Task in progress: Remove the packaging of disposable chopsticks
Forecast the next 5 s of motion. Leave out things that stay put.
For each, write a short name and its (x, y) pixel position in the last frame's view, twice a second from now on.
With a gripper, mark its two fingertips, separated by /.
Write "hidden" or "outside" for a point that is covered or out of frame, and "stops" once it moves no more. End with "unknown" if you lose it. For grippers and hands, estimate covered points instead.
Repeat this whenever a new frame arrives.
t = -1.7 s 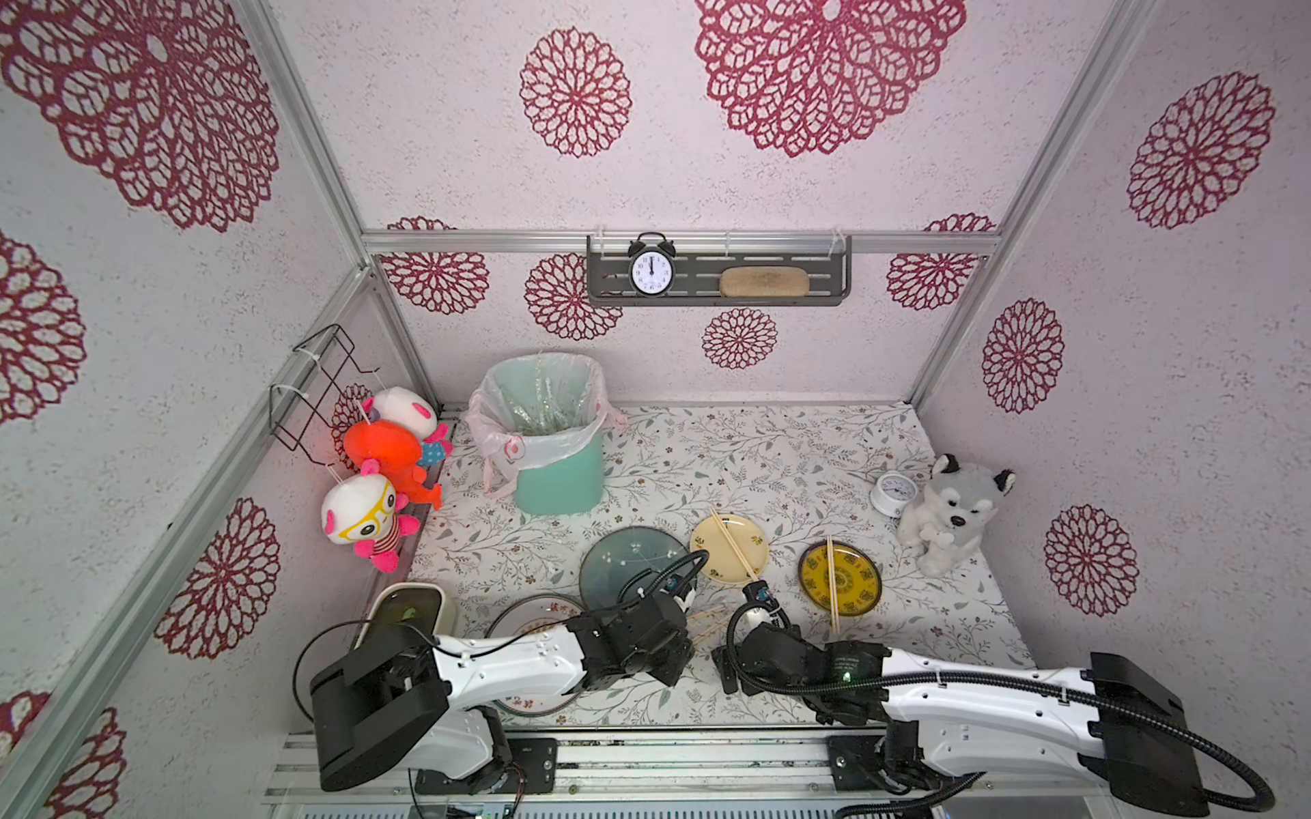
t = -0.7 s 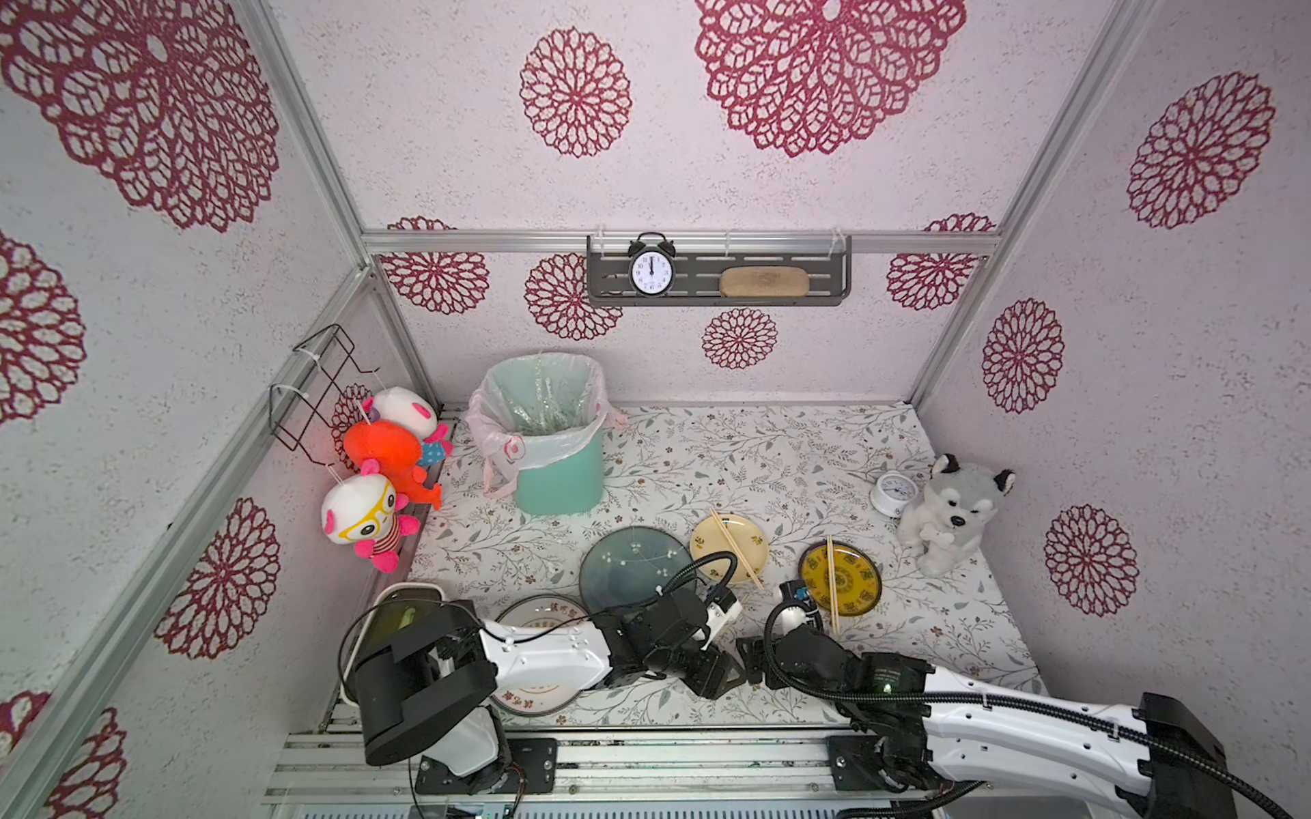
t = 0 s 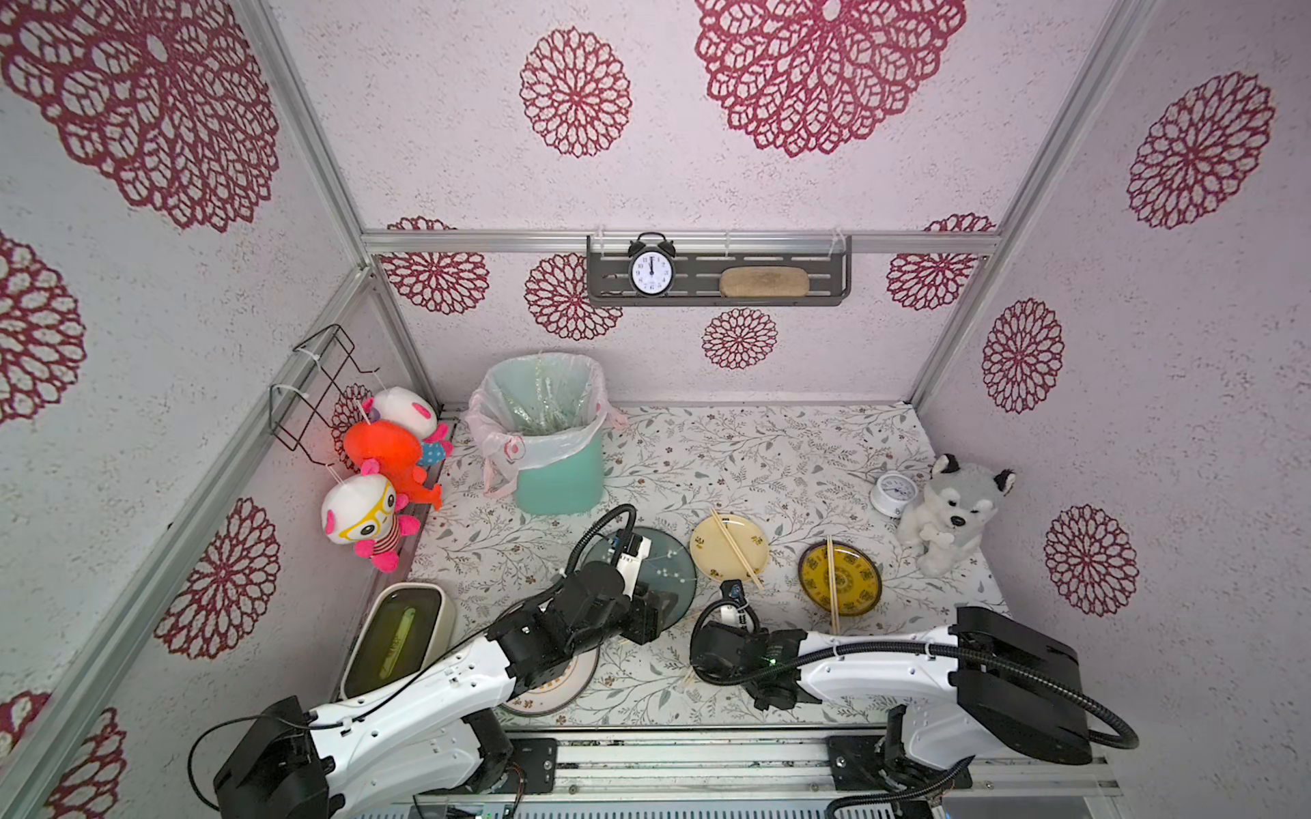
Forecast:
pair of wooden chopsticks: hidden hidden hidden hidden hidden hidden hidden hidden (790, 615) (775, 595) (734, 578)
clear plastic chopstick wrapper: hidden hidden hidden hidden hidden hidden hidden hidden (790, 618) (778, 600) (736, 583)
robot's left gripper: (647, 588)/(675, 598) (644, 587)/(673, 598) (645, 590)/(674, 601) (648, 590)/(675, 601) (652, 590)/(679, 602) (650, 594)/(677, 607) (647, 595)/(673, 608) (652, 593)/(677, 607) (669, 591)/(695, 605) (675, 568)/(713, 596) (676, 528)/(717, 559)
robot's right gripper: (705, 645)/(742, 640) (726, 649)/(753, 647) (782, 648)/(801, 649) (775, 639)/(792, 639) (774, 637)/(789, 637) (787, 632)/(794, 632) (783, 623)/(785, 623) (788, 622)/(788, 622) (792, 615)/(793, 615) (783, 593)/(784, 593) (733, 566)/(734, 566)

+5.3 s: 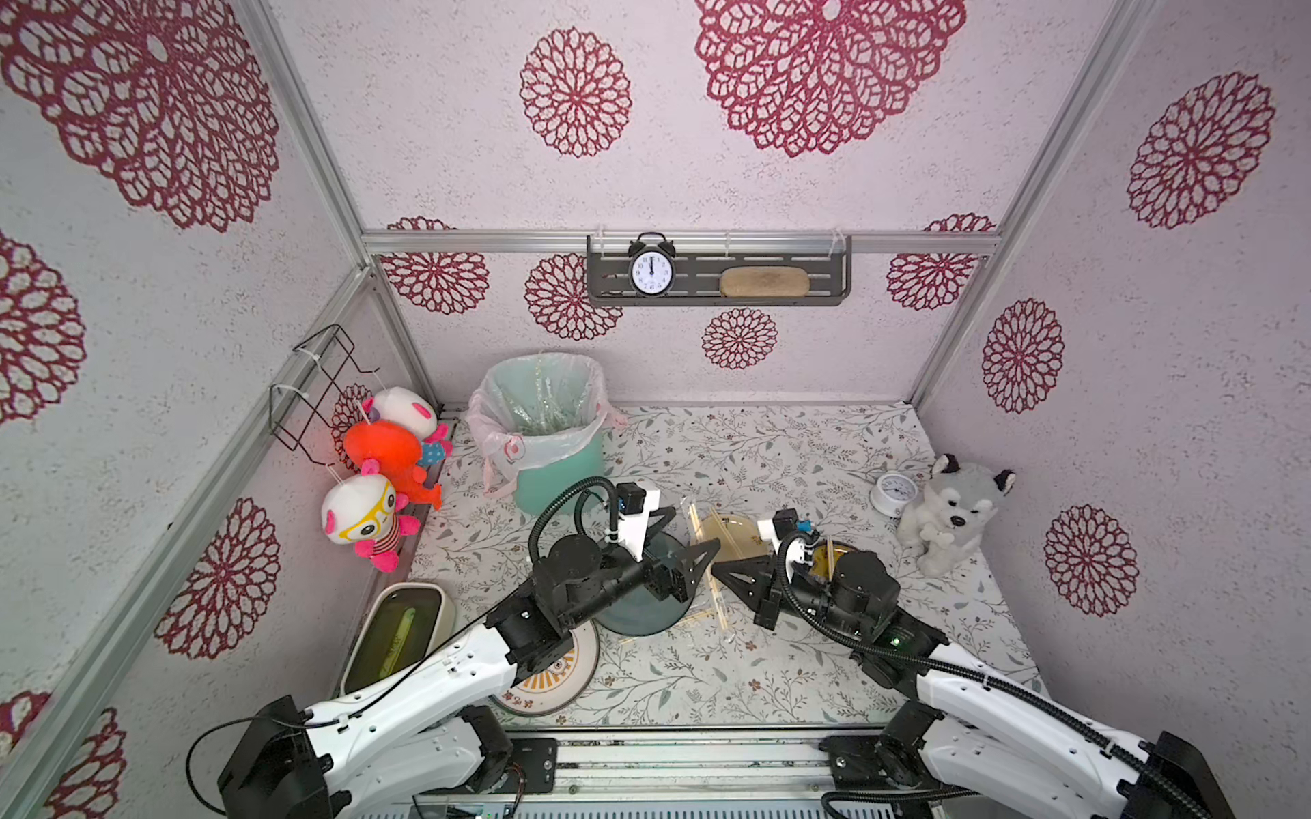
clear plastic chopstick wrapper: (711, 573) (702, 567) (693, 560) (686, 557) (692, 553) (692, 551) (695, 550) (697, 552) (693, 565) stops
robot's left gripper: (674, 511)/(716, 542) (695, 522)/(707, 534) (702, 530)/(703, 533) (698, 526)/(699, 529) (704, 525)/(705, 528) (702, 521)/(703, 524) (693, 500)/(701, 526) (704, 510)/(705, 514) (699, 535)/(700, 539) (695, 541)/(696, 545) (711, 545)/(713, 548)
robot's right gripper: (713, 569)/(713, 568) (707, 573)/(707, 573) (699, 585)/(705, 567) (694, 613)/(699, 572) (688, 607)/(692, 570) (689, 595)/(690, 586) (689, 594)/(689, 592) (693, 595)/(693, 594) (695, 611)/(696, 610) stops

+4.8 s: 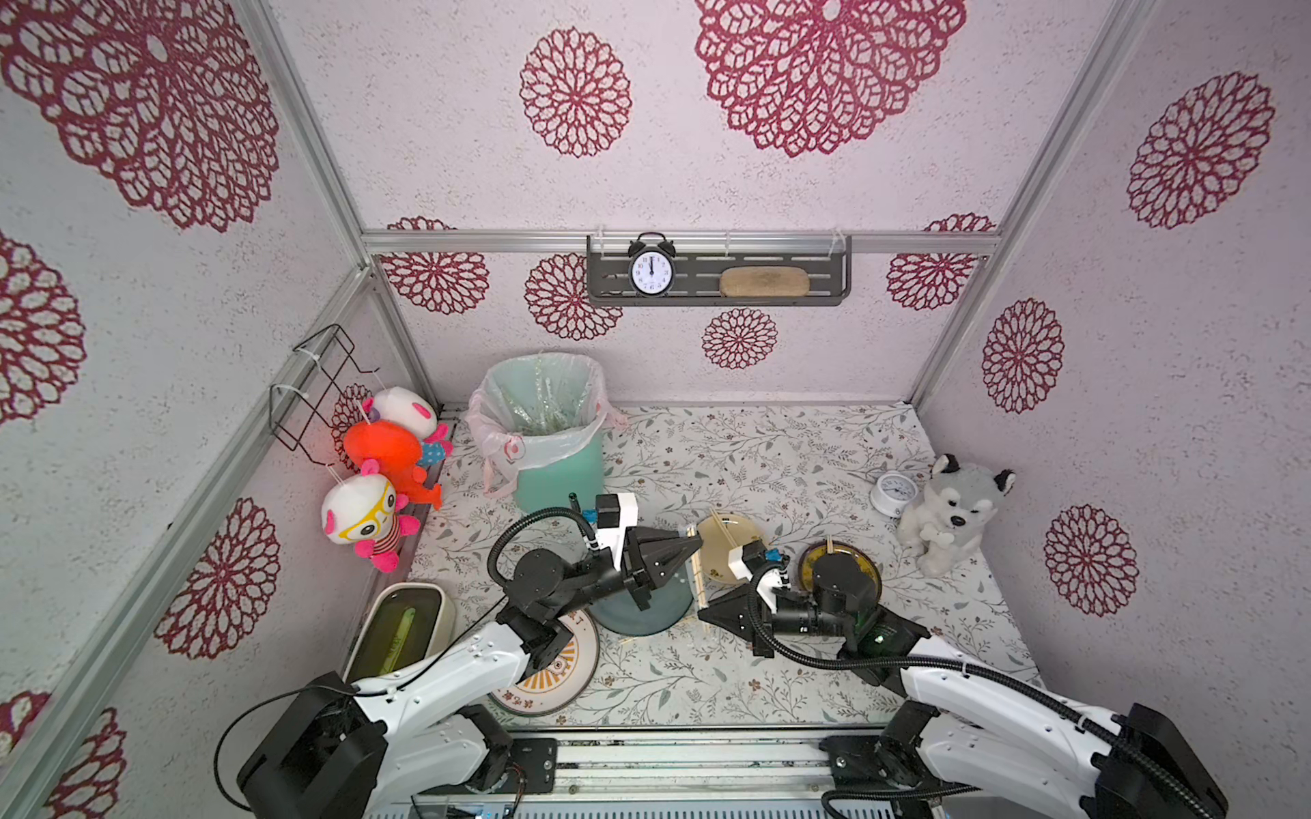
pair of wooden chopsticks: (696, 571) (703, 571) (704, 546) (712, 542) (721, 543) (727, 543) (723, 545) (719, 553) stops
clear plastic chopstick wrapper: (696, 569) (703, 573) (709, 582) (712, 579) (715, 575) (717, 575) (715, 575) (713, 583) (714, 589) (716, 597) (717, 602)
robot's left gripper: (701, 542)/(703, 546) (708, 546)/(710, 549) (713, 571)/(716, 579) (708, 570)/(717, 602) (717, 516)/(732, 560) (726, 540)/(729, 550) (729, 536)/(732, 548) (728, 549)/(729, 553) (724, 563)/(726, 568) (724, 573)/(726, 579) (722, 593)/(723, 596)
robot's right gripper: (699, 611)/(699, 609) (703, 616)/(703, 615) (708, 598)/(708, 597) (713, 581)/(713, 580) (709, 585)/(709, 583) (712, 584)/(712, 583) (709, 585)/(710, 584) (709, 593)/(709, 591) (711, 607)/(711, 606) stops

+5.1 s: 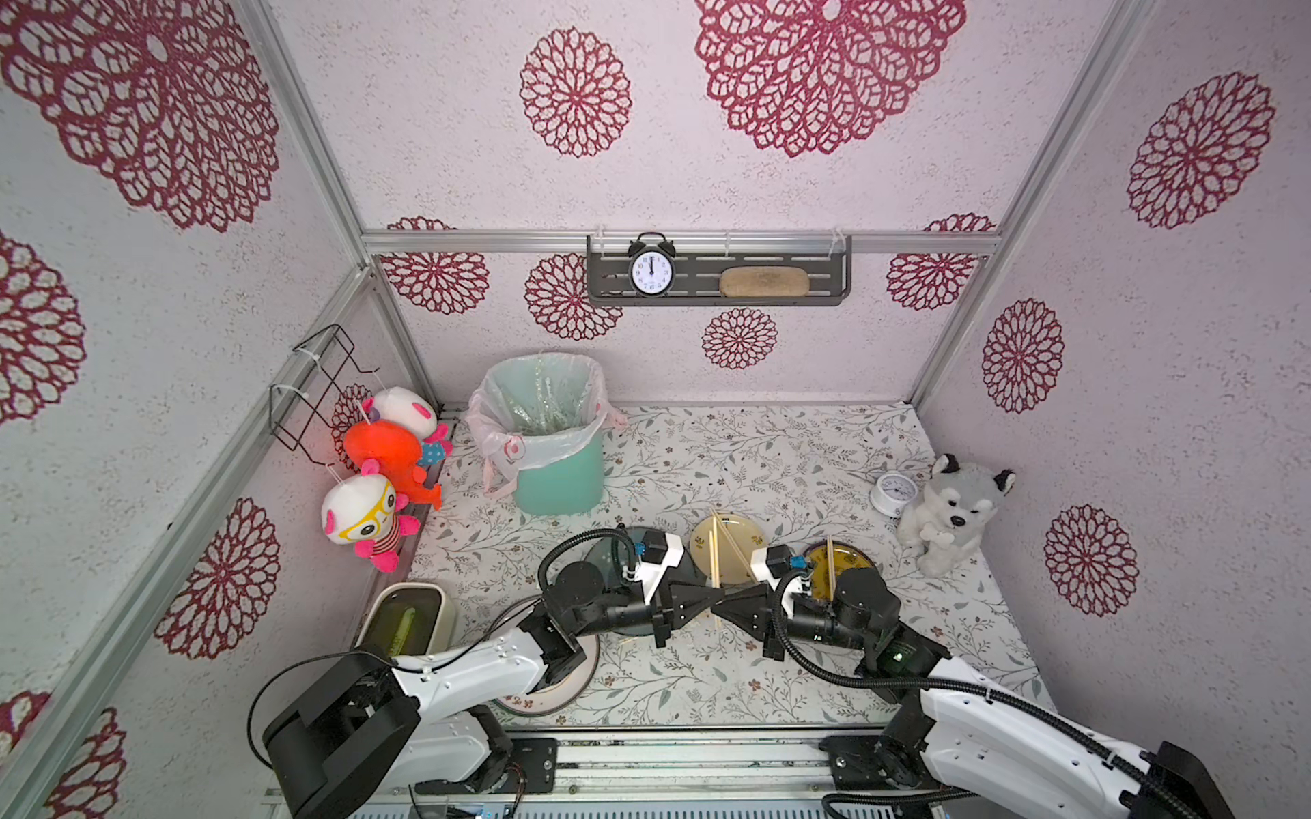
pair of wooden chopsticks: (715, 559) (715, 559) (705, 567) (692, 577) (690, 573) (692, 563) (699, 553) (703, 541) (711, 541) (727, 526) (732, 522)
clear plastic chopstick wrapper: (717, 602) (715, 602) (705, 606) (692, 614) (688, 612) (688, 600) (688, 592) (688, 579) (701, 582) (701, 594) (695, 593)
robot's left gripper: (722, 592)/(723, 596) (727, 590)/(728, 594) (710, 595)/(711, 599) (697, 606)/(699, 609) (694, 605)/(695, 608) (695, 603)/(699, 611) (695, 620)/(696, 622) (696, 607)/(697, 609) (710, 613)/(711, 615) (701, 626)/(705, 636) (687, 591)/(705, 633)
robot's right gripper: (713, 604)/(713, 603) (713, 610)/(718, 590) (715, 610)/(728, 556) (684, 580)/(688, 557) (683, 575)/(683, 573) (684, 572)/(684, 570) (693, 543)/(693, 542) (700, 527)/(701, 526) (708, 529)/(708, 528) (725, 513)/(725, 512) (727, 522)/(727, 520)

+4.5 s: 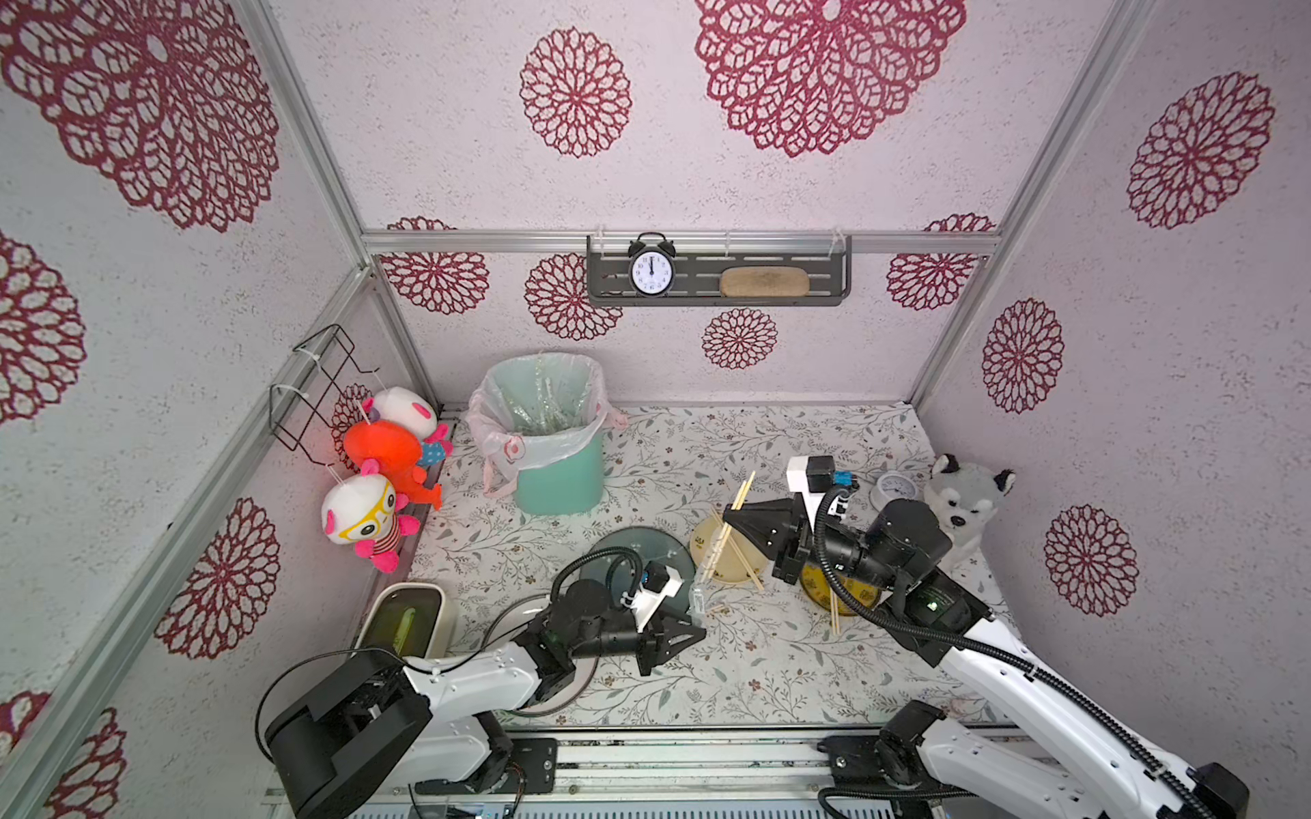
pair of wooden chopsticks: (727, 526) (732, 522) (737, 518) (729, 524) (704, 546) (679, 567) (663, 580) stops
clear plastic chopstick wrapper: (701, 594) (695, 593) (689, 592) (671, 581) (635, 553) (598, 525) (576, 507) (577, 506) (578, 506) (569, 491) (543, 439)
robot's left gripper: (701, 626)/(705, 636) (687, 591)/(705, 633) (704, 606)/(705, 607) (676, 606)/(677, 607) (617, 516)/(618, 516) (591, 513)/(592, 513) (588, 518)/(590, 518) (589, 520)/(590, 520) (590, 520)/(591, 520) (587, 519)/(589, 520) (569, 470)/(571, 470)
robot's right gripper: (725, 513)/(725, 512) (727, 522)/(727, 520) (733, 520)/(734, 519) (757, 473)/(758, 472) (699, 496)/(700, 496) (658, 548)/(659, 547) (645, 564)/(646, 563) (646, 566)/(647, 565) (644, 573)/(648, 569) (642, 573)/(647, 567) (630, 552)/(668, 519)

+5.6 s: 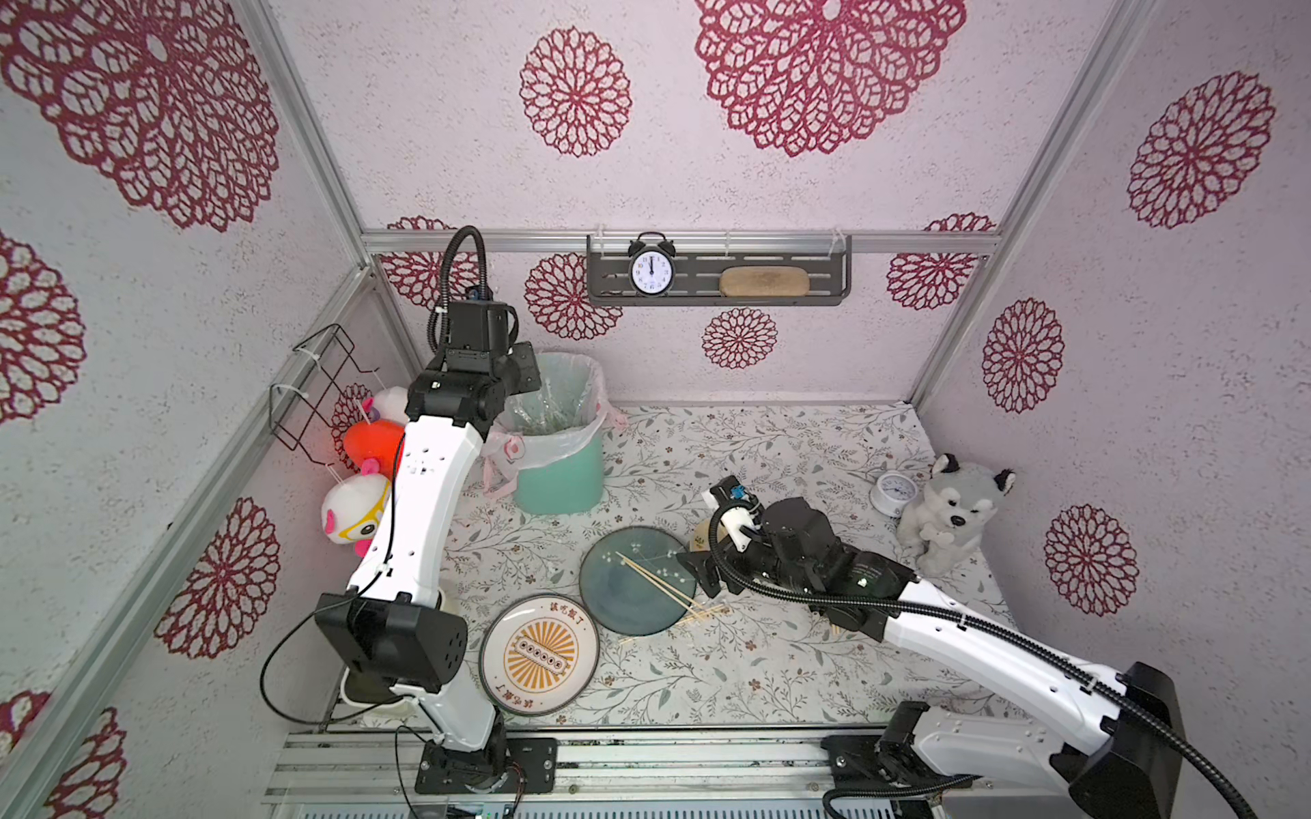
robot's left gripper: (512, 362)/(513, 362) (527, 396)/(530, 396) (494, 391)/(549, 385) (500, 398)/(529, 395) (567, 491)/(608, 494) (605, 609)/(640, 618) (609, 595)/(645, 603) (606, 566)/(649, 579) (596, 560)/(639, 574) stops
robot's right gripper: (680, 555)/(719, 521) (685, 553)/(725, 518) (685, 553)/(725, 519) (685, 552)/(725, 518) (707, 570)/(747, 540) (725, 611)/(761, 592) (726, 622)/(749, 606) (726, 603)/(748, 568) (731, 640)/(737, 598) (715, 628)/(715, 589) (715, 622)/(714, 587)

